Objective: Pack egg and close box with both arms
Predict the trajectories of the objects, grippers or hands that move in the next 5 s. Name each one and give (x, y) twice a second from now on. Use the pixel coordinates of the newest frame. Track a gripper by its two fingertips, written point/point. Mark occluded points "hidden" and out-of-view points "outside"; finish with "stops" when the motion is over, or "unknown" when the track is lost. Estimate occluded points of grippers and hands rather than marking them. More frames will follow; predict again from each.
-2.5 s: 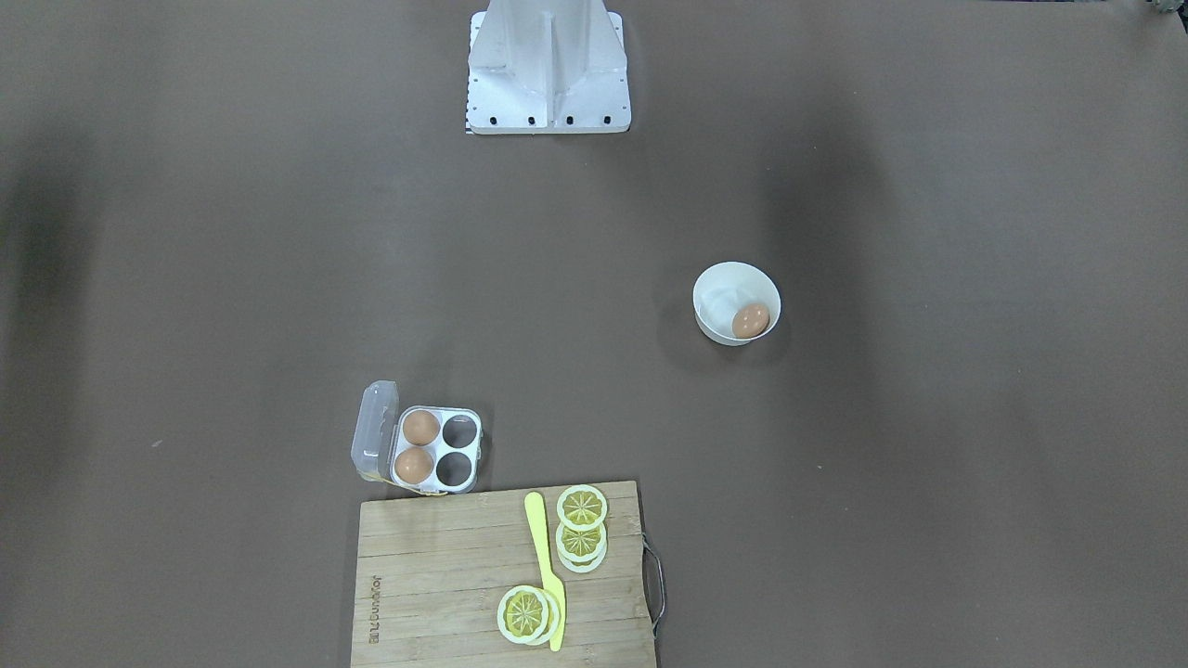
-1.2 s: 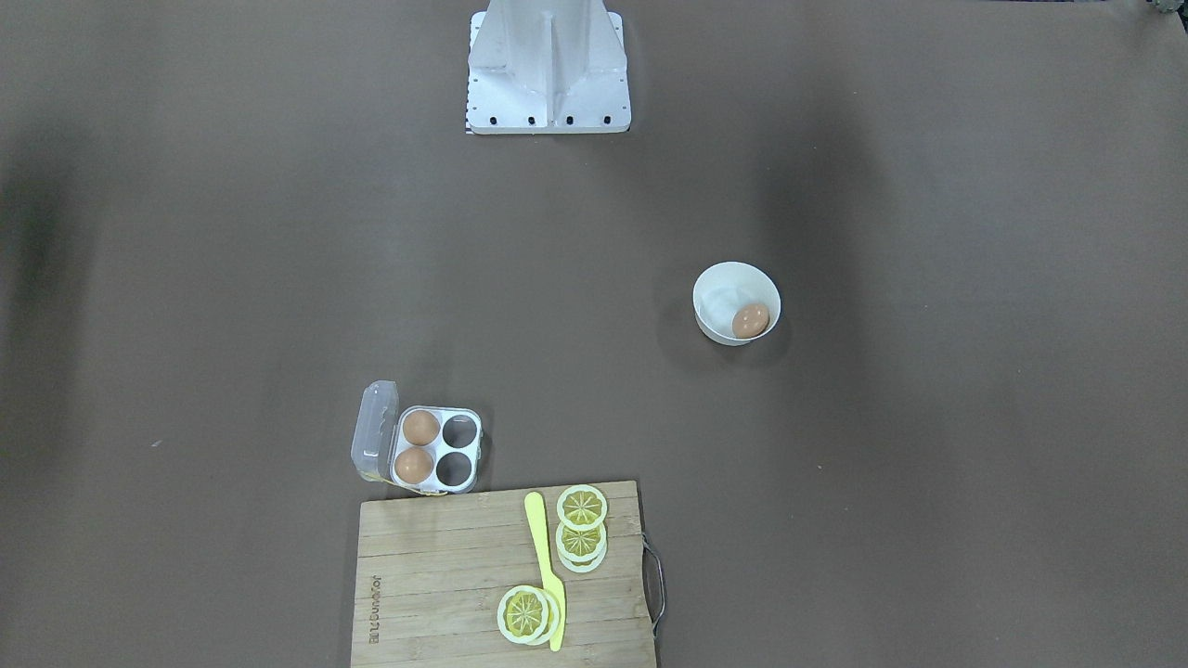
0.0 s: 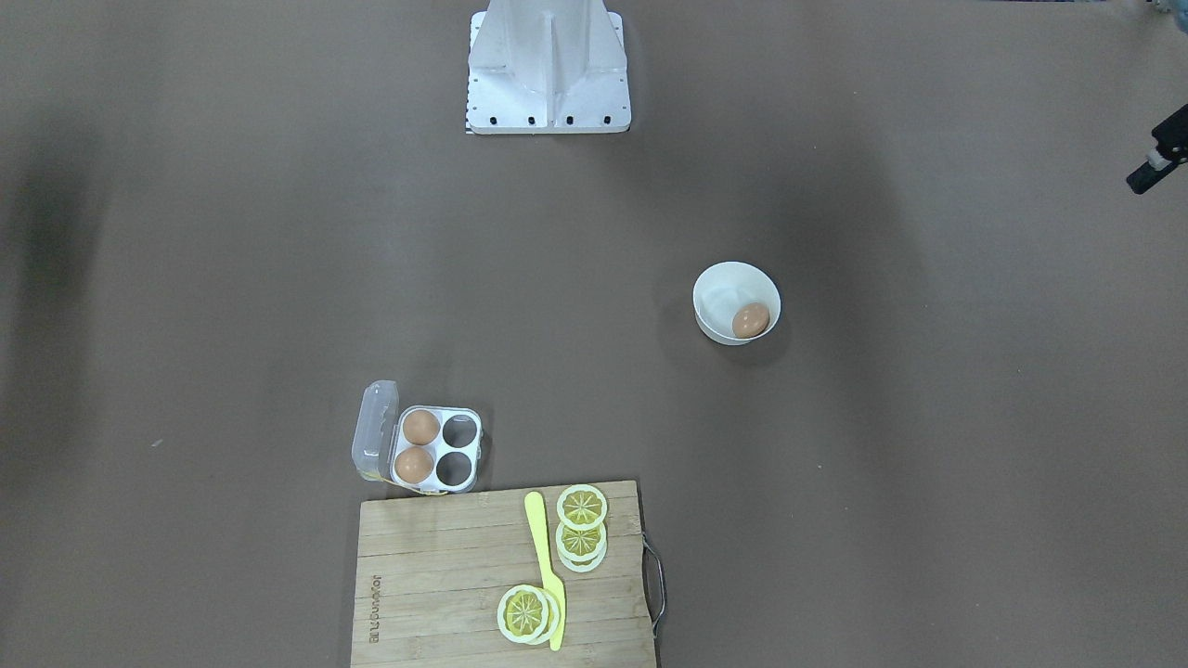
brown egg: (750, 321) (750, 321) (750, 321) (750, 321) (749, 321) (747, 322) (744, 322) (739, 321) (734, 319) (729, 316) (725, 312)
robot's left gripper: outside/(1137, 190) (974, 255)/(907, 224) (814, 280)/(761, 249) (784, 299)/(739, 271) (767, 307)/(726, 281) (764, 322)/(724, 296) (761, 323)/(722, 299) (756, 319)/(718, 295) (755, 319)/(721, 297) (752, 318)/(721, 298) (743, 313)/(718, 296)

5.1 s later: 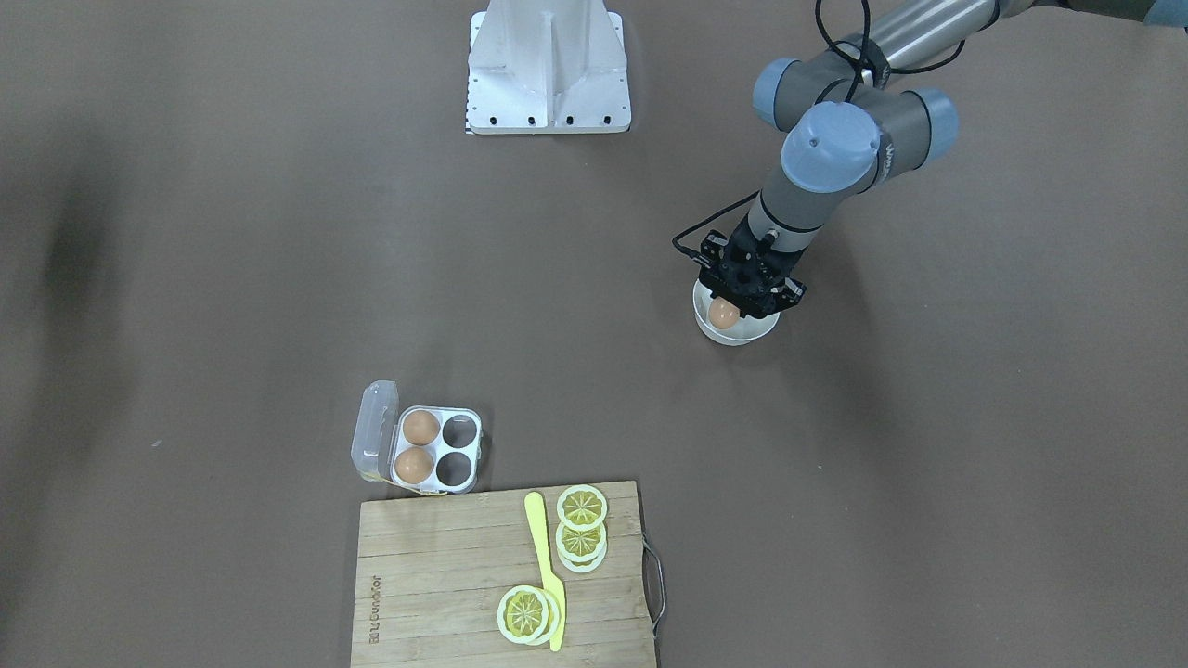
brown egg: (724, 312) (688, 322) (609, 367) (524, 415) (469, 417) (461, 424) stops
robot's left gripper: (741, 312)/(716, 296) (709, 322)/(682, 303) (650, 390)/(623, 368) (547, 421)/(519, 398) (487, 424)/(460, 402) (466, 435)/(438, 415) (474, 442)/(447, 423) (473, 441)/(447, 422) (483, 441)/(436, 406) (489, 450)/(430, 406) (591, 463)/(527, 421)
robot's right gripper: outside outside outside outside outside (3, 331)/outside (3, 331)/outside (2, 331)/outside (1, 332)/outside (1, 332)/outside (6, 347)/outside

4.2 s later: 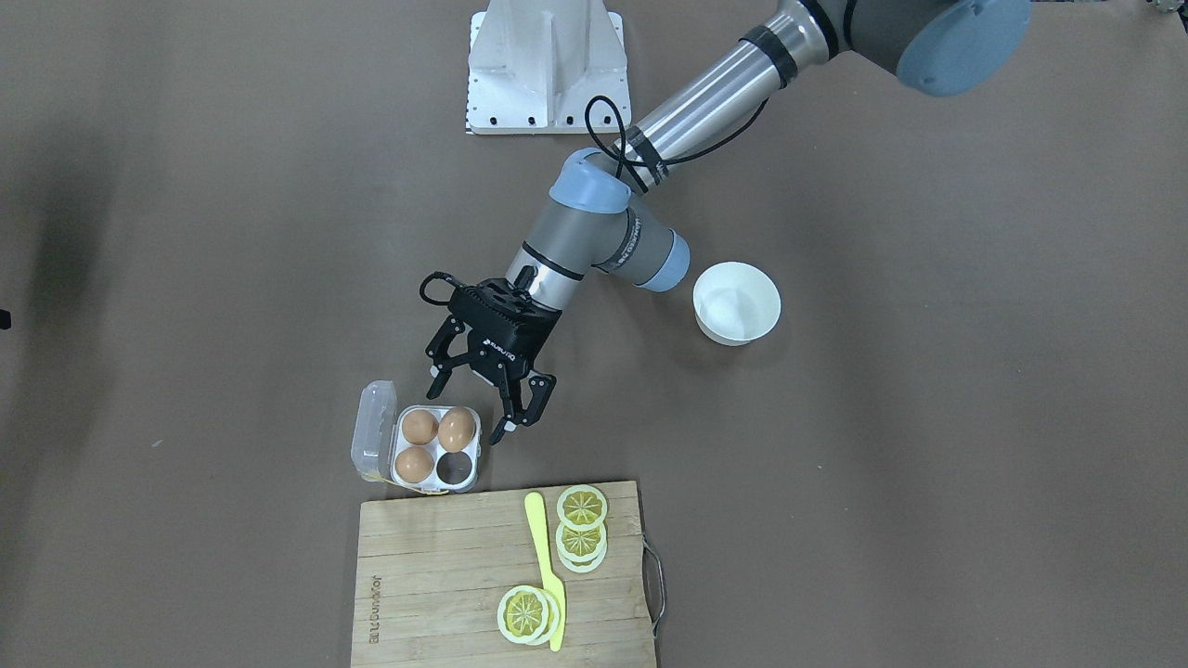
robot's left gripper: (488, 442)/(433, 400) (510, 465)/(449, 420) (692, 448)/(626, 410) (948, 376)/(881, 354) (1155, 342)/(1088, 326) outside/(1128, 302) outside/(1152, 279) outside/(1153, 276) outside/(1165, 276) outside outside
robot's right gripper: (1, 332)/outside (2, 334)/outside (18, 364)/outside (107, 404)/(31, 420) (252, 426)/(185, 434) (326, 435)/(320, 436) (394, 449)/(394, 449) (385, 455)/(385, 455) (122, 451)/(122, 451) outside outside

